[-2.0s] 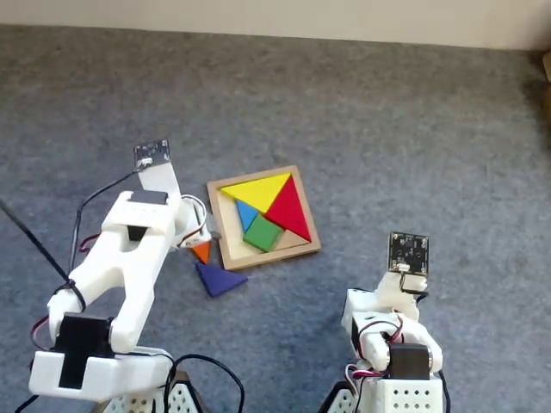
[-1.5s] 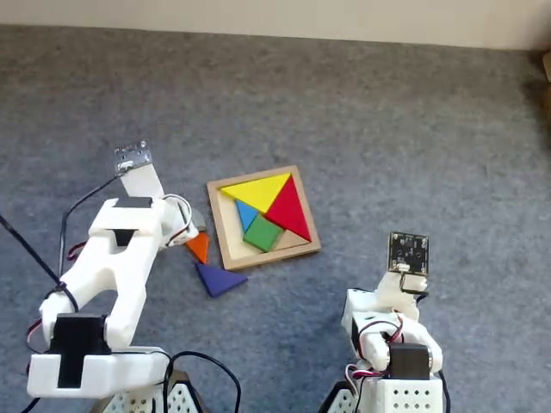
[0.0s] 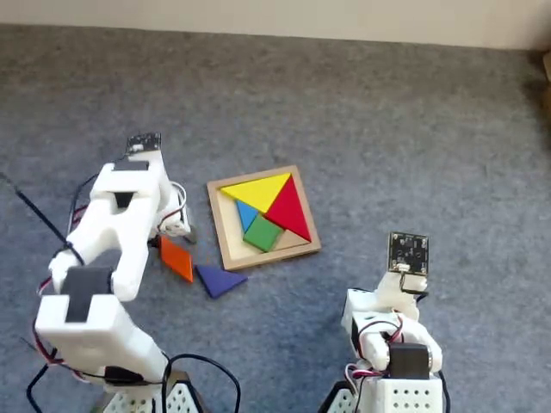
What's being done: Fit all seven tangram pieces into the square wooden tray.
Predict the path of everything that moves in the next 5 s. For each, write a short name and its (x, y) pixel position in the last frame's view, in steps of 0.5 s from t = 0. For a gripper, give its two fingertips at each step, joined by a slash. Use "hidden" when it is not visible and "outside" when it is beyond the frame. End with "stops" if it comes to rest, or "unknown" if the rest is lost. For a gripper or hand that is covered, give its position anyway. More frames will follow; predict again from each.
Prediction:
orange parallelogram piece: (176, 258) (176, 258) (176, 256) (176, 251) (176, 246) (176, 237) (177, 234) (177, 229) (176, 222) (185, 229) (198, 241)
left gripper: (152, 244)/(193, 241) (150, 252)/(190, 251) (149, 253)/(187, 253) (151, 244)/(186, 244) (153, 235)/(184, 235) (142, 237)/(178, 237) (158, 232)/(192, 234) (163, 222)/(196, 226) (165, 211)/(198, 218) (172, 218)/(203, 226) (180, 229)/(208, 239)

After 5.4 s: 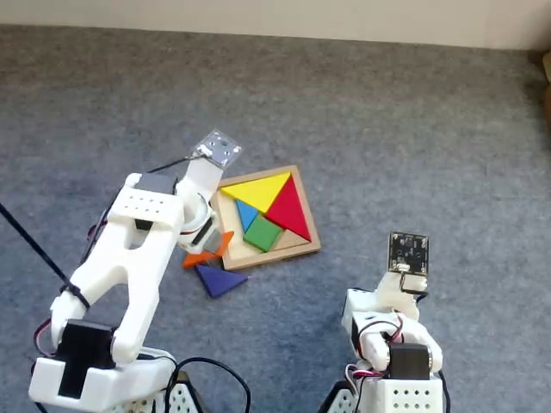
orange parallelogram piece: (208, 250) (202, 253) (197, 249) (194, 228) (220, 209) (224, 211) (229, 213) stops
left gripper: (187, 237)/(213, 250) (185, 246)/(209, 257) (185, 243)/(206, 254) (185, 221)/(205, 230) (214, 201)/(235, 201) (216, 203)/(238, 202) (219, 205)/(241, 202) (221, 208)/(243, 205) (221, 211)/(243, 208) stops

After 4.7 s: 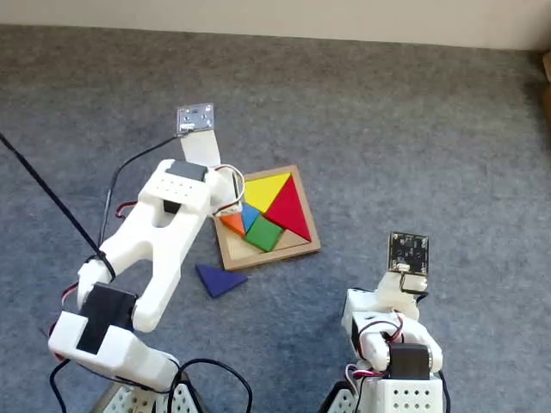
orange parallelogram piece: (231, 215) (229, 213) (233, 213) (233, 213) (233, 213) hidden hidden (232, 212) (232, 212) (232, 212) (232, 201)
purple triangle piece: (219, 280) (219, 280) (219, 280) (219, 280) (219, 280) (219, 280) (219, 280) (219, 280) (219, 280) hidden (190, 245)
left gripper: (214, 209)/(236, 206) (220, 213)/(240, 211) (220, 211)/(241, 209) (231, 217)/(251, 215) (247, 229)/(264, 231) (246, 233)/(264, 238) (221, 277)/(240, 289) (189, 272)/(211, 287) (166, 256)/(190, 268) (208, 293)/(228, 311) (155, 256)/(181, 262)

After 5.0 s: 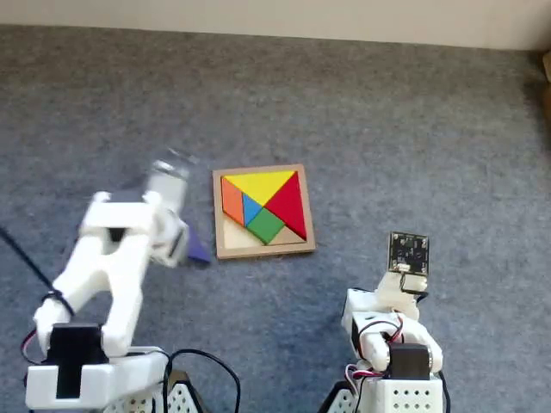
purple triangle piece: (190, 245) (187, 243) (187, 243) (187, 243) (189, 243) (184, 239) (209, 237) (229, 229) (239, 225) (246, 225) (246, 225)
left gripper: (155, 256)/(181, 262) (133, 226)/(164, 225) (153, 237)/(189, 230) (165, 246)/(205, 236) (169, 247)/(203, 239) (164, 242)/(198, 232) (193, 235)/(224, 229) (213, 229)/(240, 219) (224, 229)/(247, 215) (226, 220)/(250, 205) (235, 192)/(257, 179)

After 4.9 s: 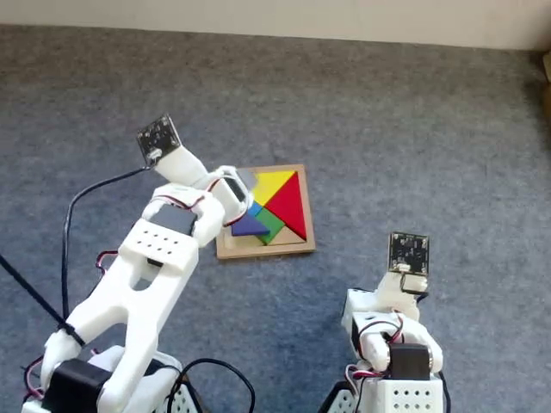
purple triangle piece: (246, 225) (246, 225) (246, 226) (239, 235) stops
left gripper: (230, 190)/(252, 176) (257, 198)/(277, 189) (257, 213)/(275, 205) (252, 227)/(268, 220) (252, 216)/(266, 210) (225, 213)/(236, 209) (193, 203)/(203, 202) (181, 211)/(189, 210) (177, 226)/(184, 225) (174, 243)/(181, 243) (172, 256)/(179, 256)

